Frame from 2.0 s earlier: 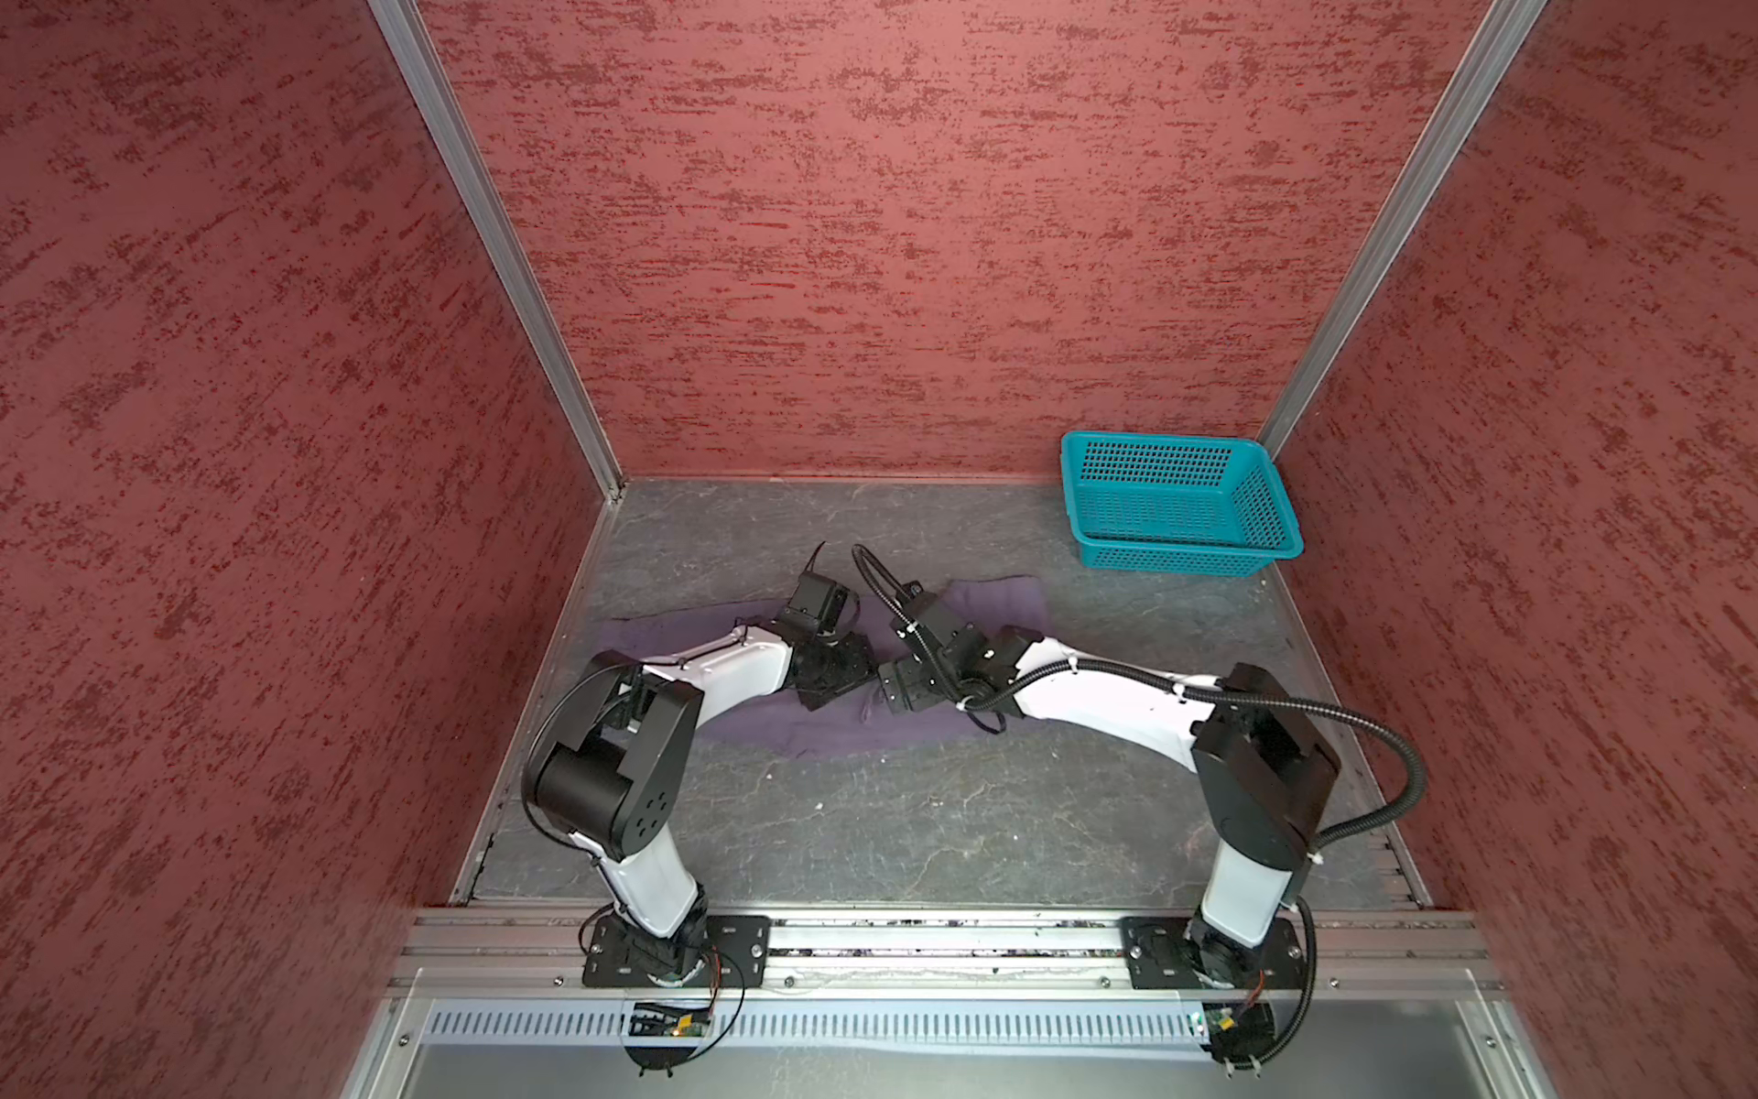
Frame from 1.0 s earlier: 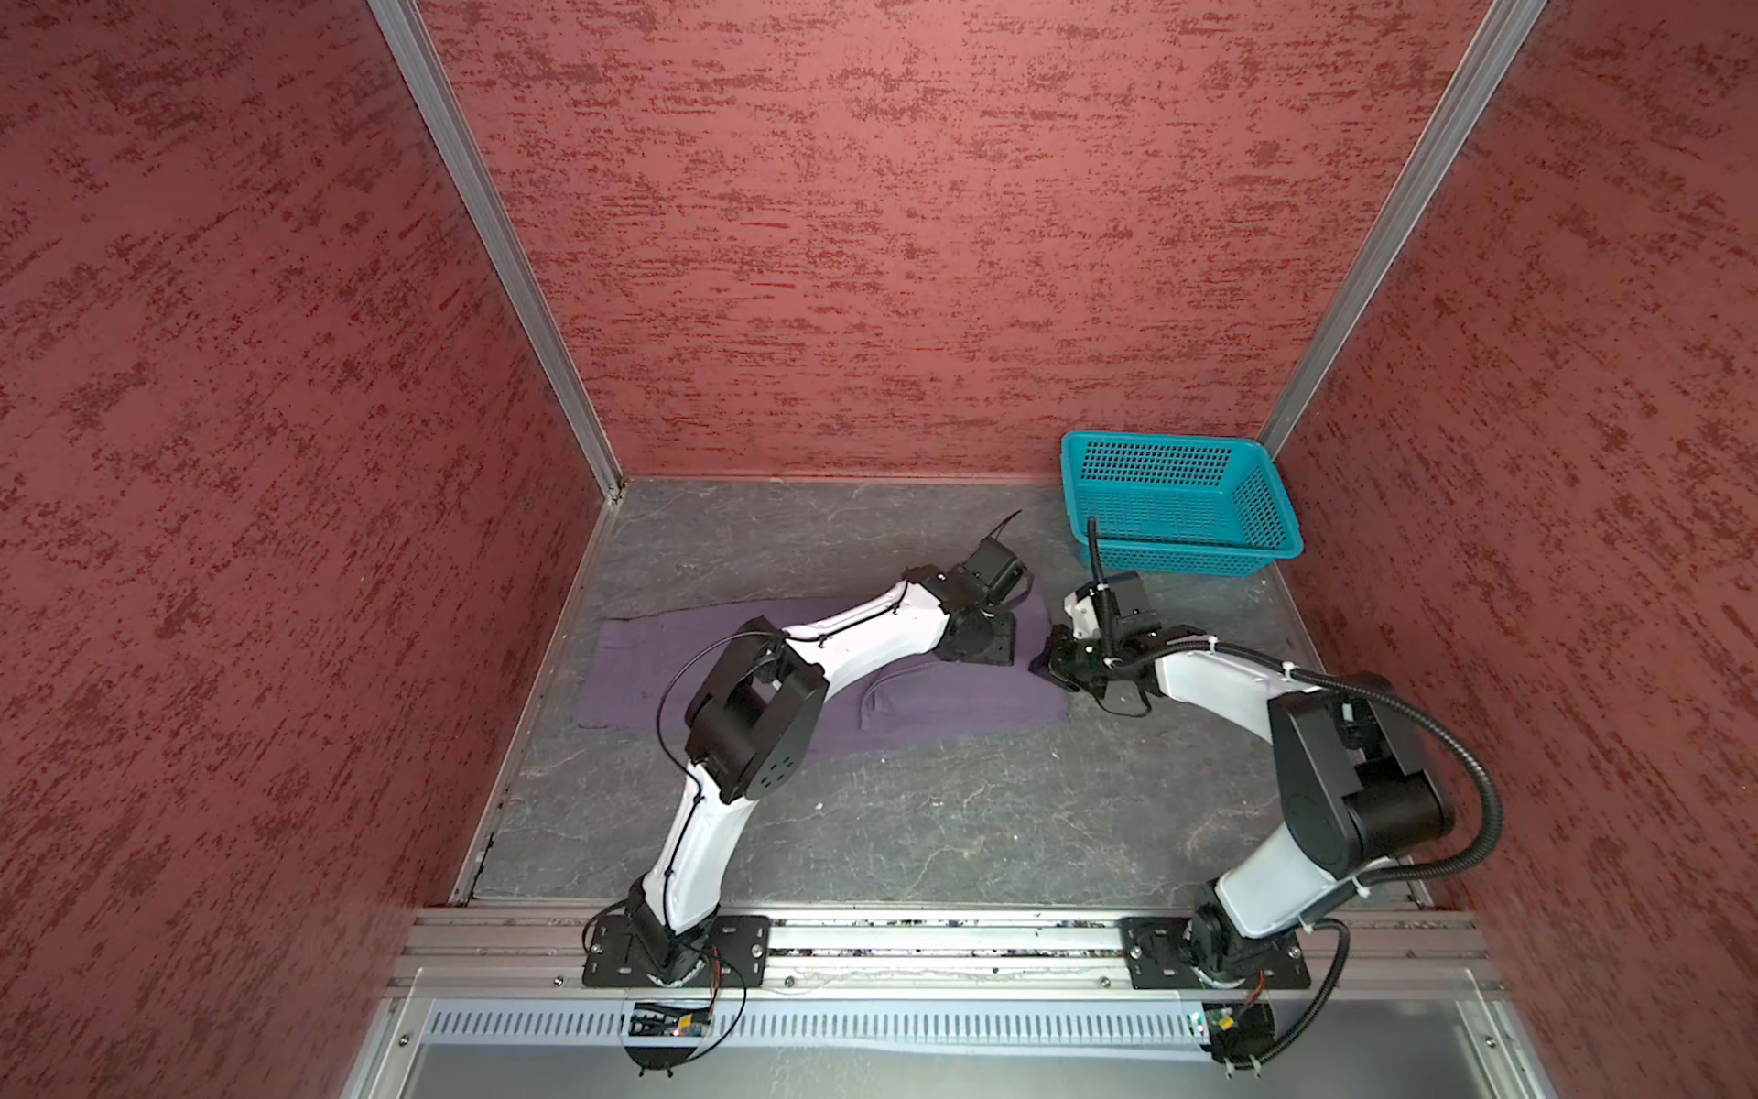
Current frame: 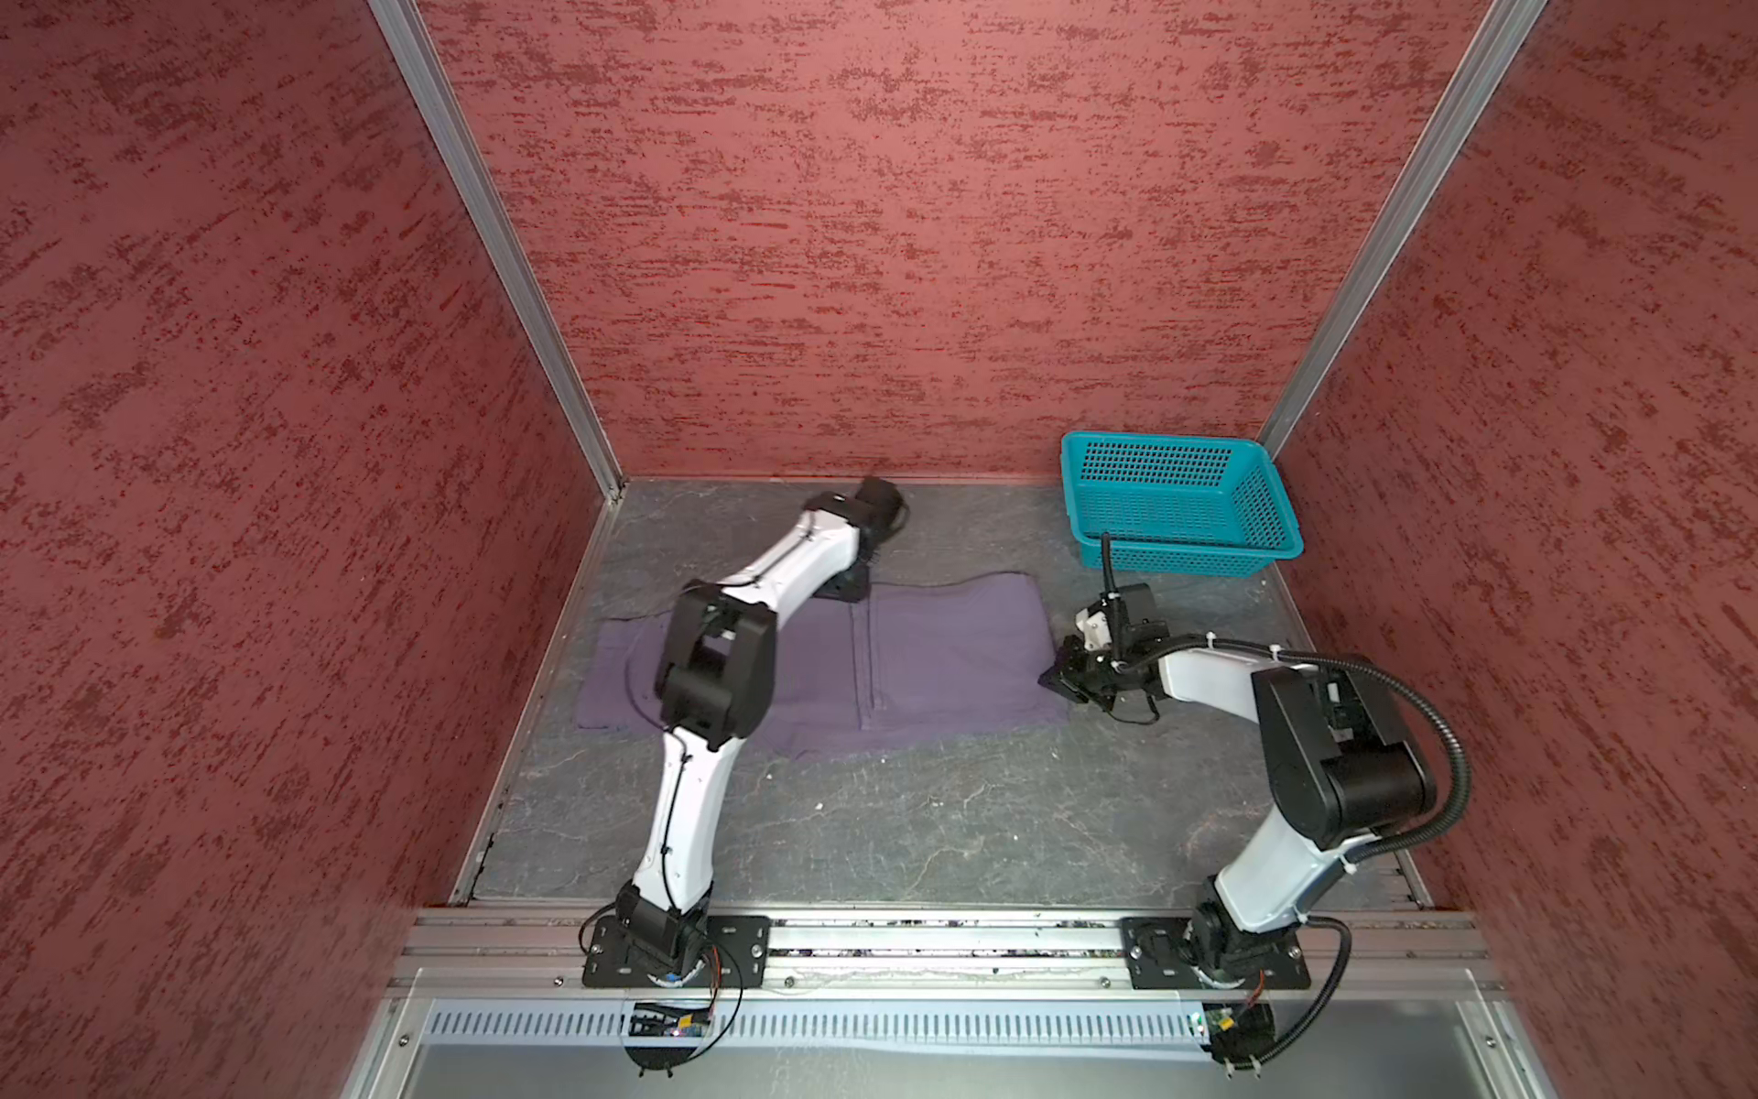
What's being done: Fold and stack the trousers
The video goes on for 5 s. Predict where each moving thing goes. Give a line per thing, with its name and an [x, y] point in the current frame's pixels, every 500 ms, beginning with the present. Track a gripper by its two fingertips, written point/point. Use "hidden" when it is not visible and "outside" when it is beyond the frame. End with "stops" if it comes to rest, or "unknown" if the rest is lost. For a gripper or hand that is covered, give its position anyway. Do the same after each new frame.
purple trousers: [835, 670] [835, 670] [835, 670] [835, 670] [835, 670] [835, 670] [835, 670] [835, 670] [949, 664] [953, 660] [907, 665]
robot's left gripper: [805, 586]/[835, 590] [832, 630]/[866, 622] [881, 694]/[907, 687] [875, 702]/[896, 697] [886, 680]/[888, 680] [867, 716]/[879, 713] [839, 703]/[876, 692] [744, 691]/[780, 668] [654, 717]/[689, 682] [689, 737]/[721, 707] [703, 734]/[733, 703]
robot's right gripper: [1042, 680]/[1042, 680] [1053, 654]/[1053, 654] [1057, 653]/[1057, 653] [1058, 654]/[1058, 654] [1057, 657]/[1057, 657] [1050, 663]/[1059, 668] [1040, 662]/[1061, 675] [1041, 673]/[1042, 674] [1160, 641]/[1161, 642] [1111, 582]/[1113, 583] [957, 574]/[958, 574]

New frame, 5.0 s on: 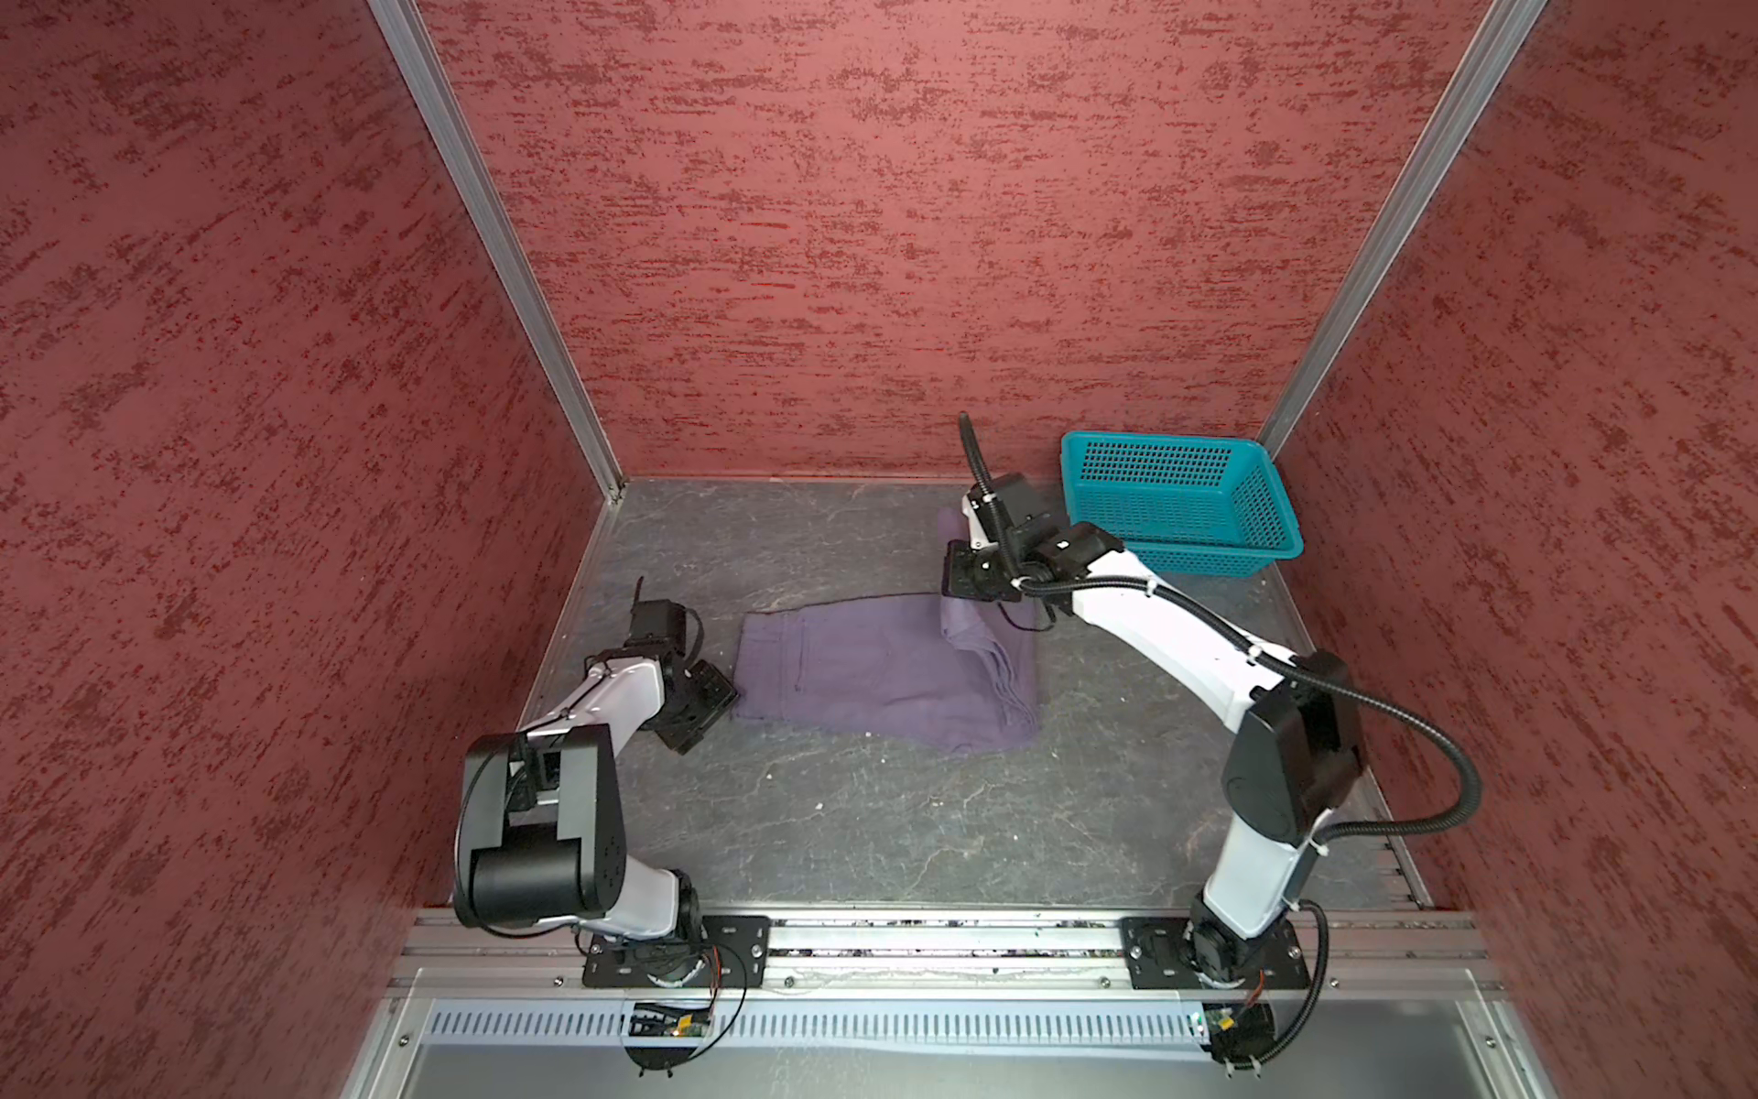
purple trousers: [904, 665] [882, 670] [871, 673] [868, 670] [868, 670] [862, 668] [851, 668] [840, 668] [835, 668] [835, 668] [817, 643]
robot's left gripper: [704, 733]/[734, 703] [714, 721]/[743, 691] [716, 718]/[745, 689] [717, 717]/[747, 688] [718, 705]/[751, 677] [766, 672]/[805, 650] [781, 657]/[787, 653] [747, 607]/[768, 596] [712, 629]/[745, 610] [748, 670]/[770, 659] [768, 602]/[770, 601]
robot's right gripper: [949, 575]/[951, 576] [863, 612]/[864, 612] [807, 640]/[809, 640] [765, 683]/[786, 679] [852, 629]/[863, 625] [970, 715]/[970, 715] [964, 710]/[966, 710] [955, 716]/[957, 716] [957, 715]/[959, 716] [953, 709]/[957, 709] [947, 685]/[952, 686]

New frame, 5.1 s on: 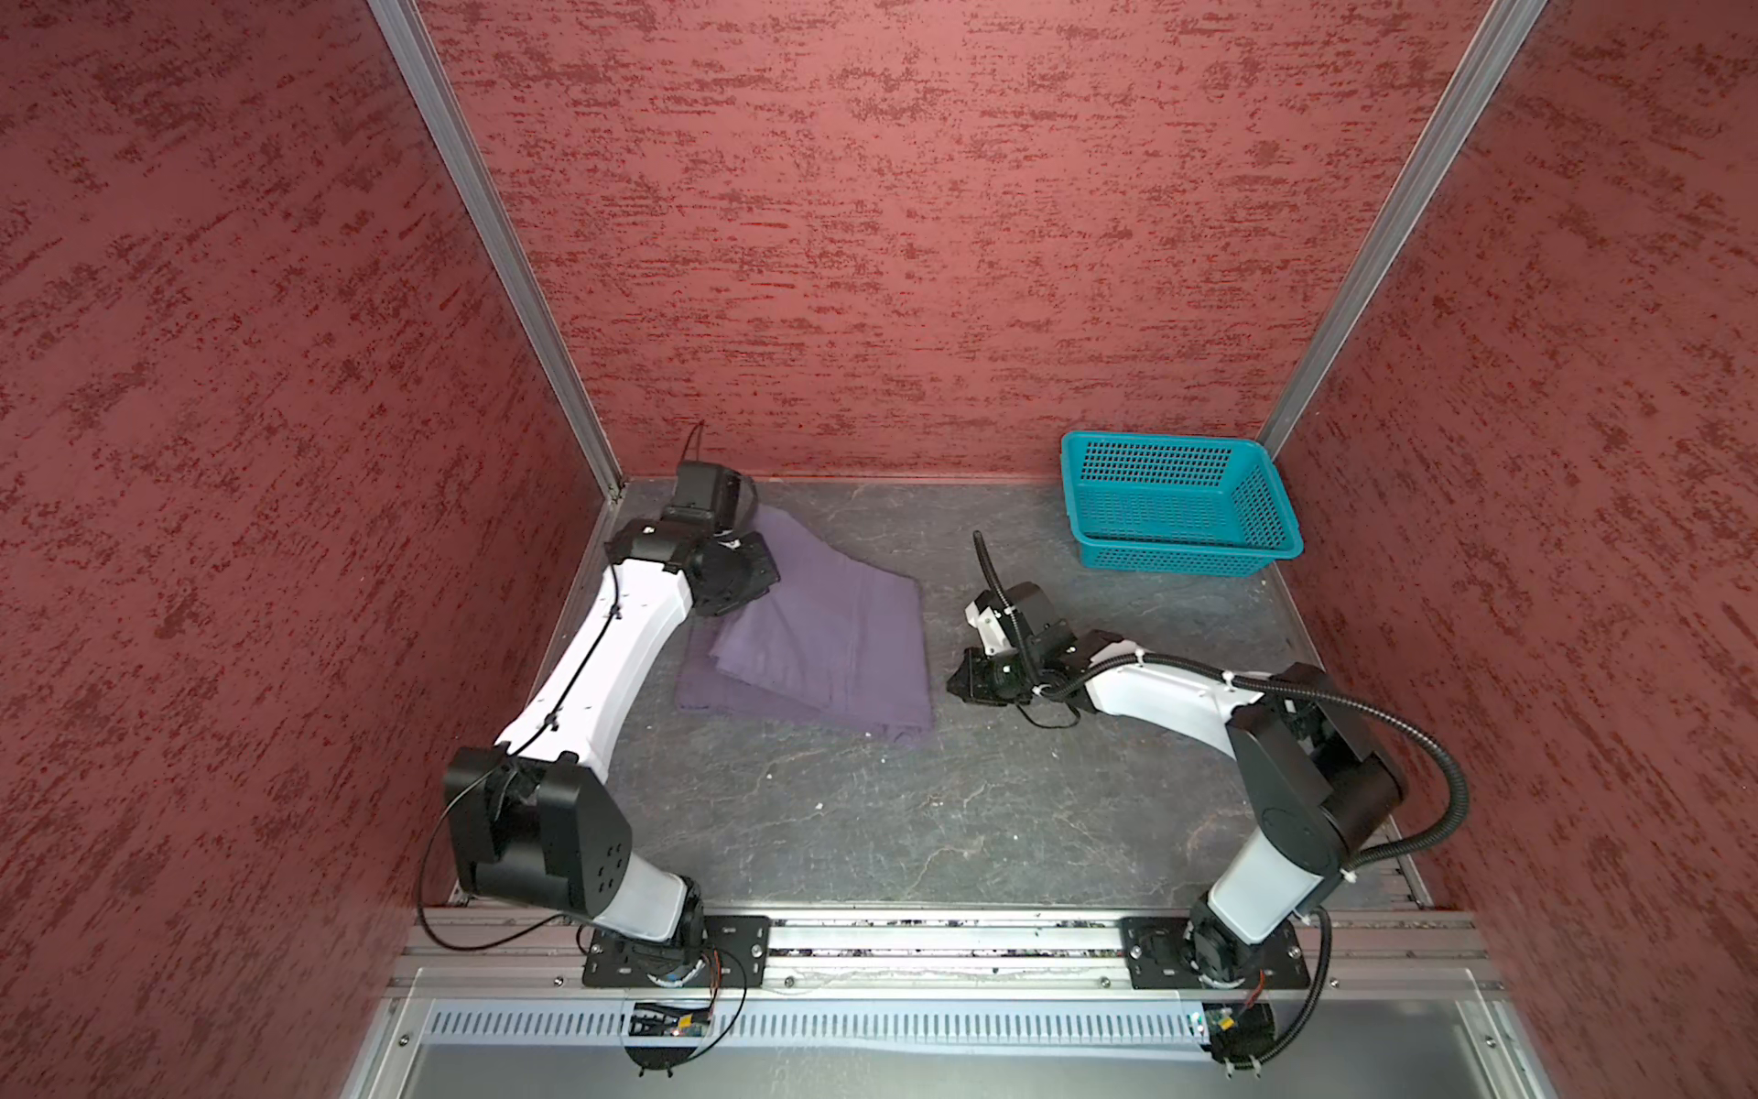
purple trousers: [813, 637] [802, 651] [802, 651] [794, 643] [761, 607] [744, 591] [742, 591] [730, 581] stops
robot's left gripper: [753, 586]/[761, 583] [661, 652]/[704, 618] [739, 650]/[756, 639] [732, 680]/[750, 663] [687, 630]/[706, 609] [692, 602]/[719, 579] [772, 623]/[806, 603] [774, 605]/[806, 586] [750, 591]/[791, 571] [660, 572]/[728, 537] [606, 698]/[677, 660]
robot's right gripper: [948, 687]/[953, 687] [954, 701]/[960, 702] [923, 683]/[923, 683] [886, 688]/[886, 688] [835, 626]/[835, 626] [848, 587]/[848, 587] [964, 576]/[972, 576] [1031, 588]/[1046, 590] [1053, 574]/[1088, 579] [1147, 625]/[1221, 643] [1176, 653]/[1249, 680]

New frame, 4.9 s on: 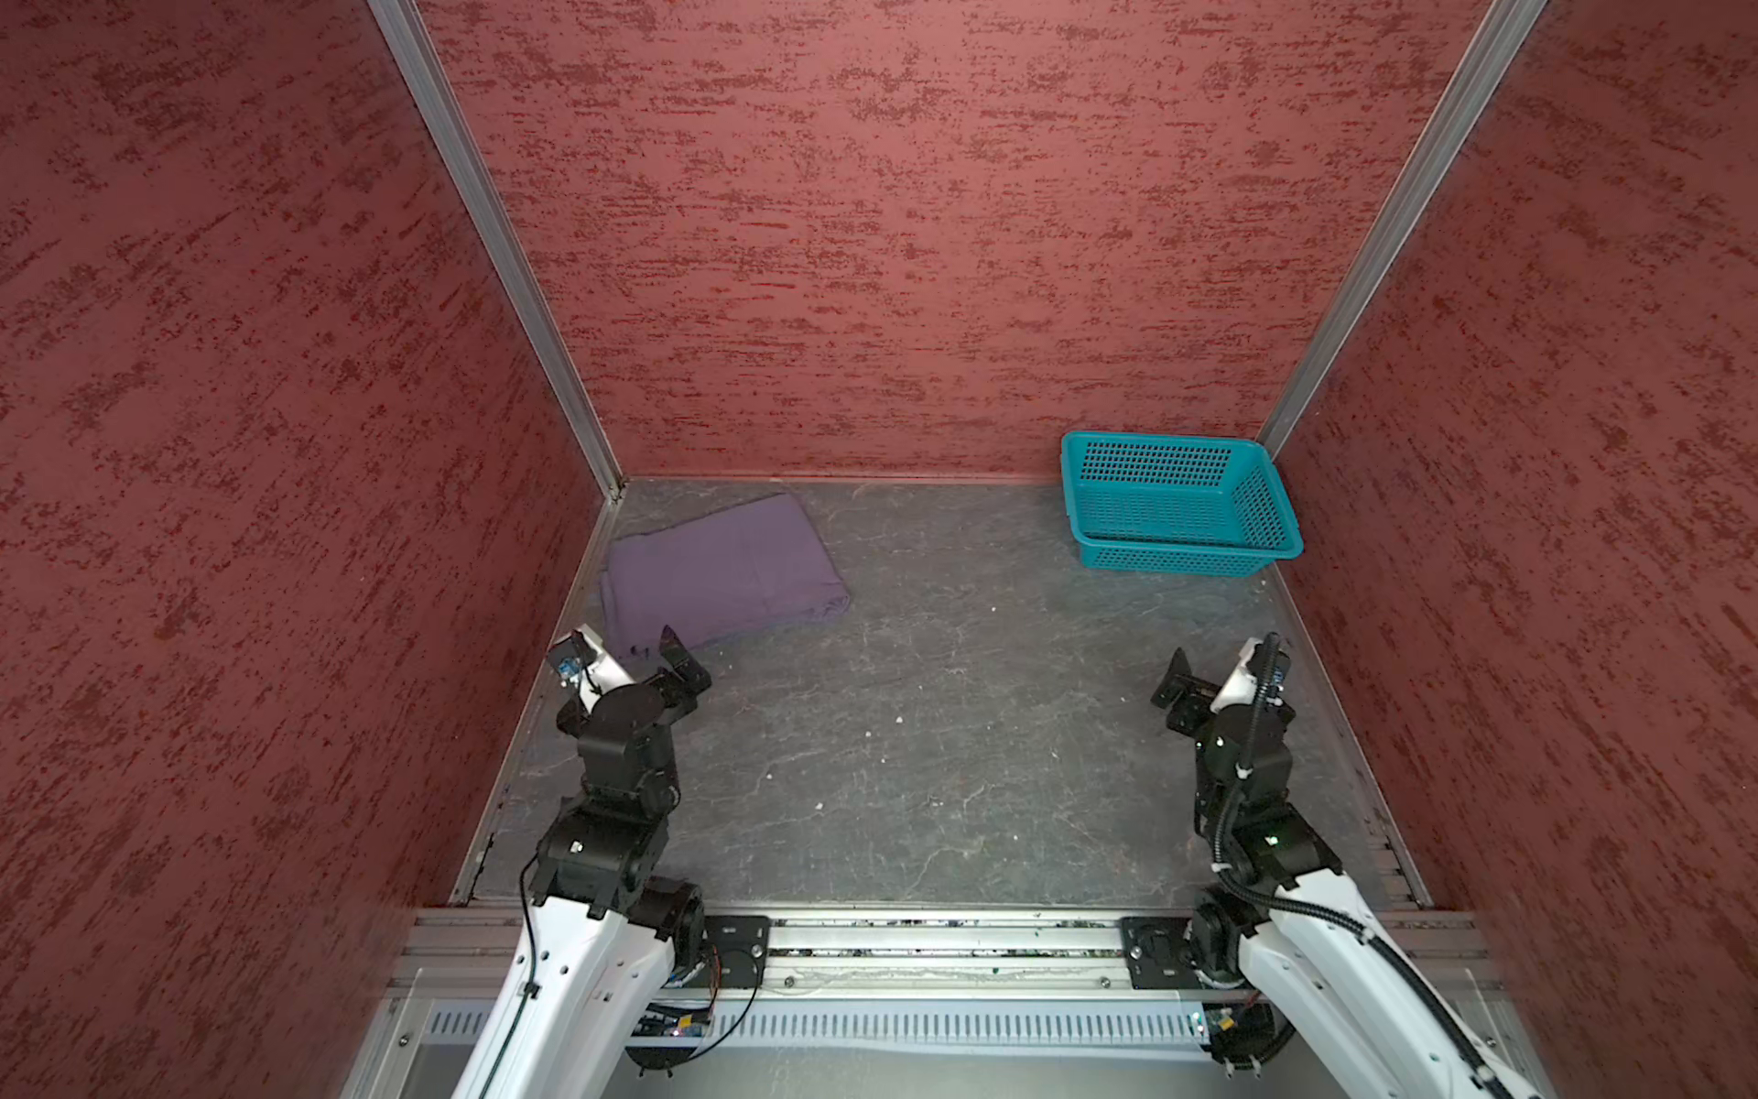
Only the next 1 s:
robot's left gripper: [599, 672]/[670, 630] [621, 713]/[691, 680] [641, 661]/[705, 635]
robot's right gripper: [1177, 655]/[1250, 681] [1182, 661]/[1252, 690] [1164, 618]/[1230, 637]

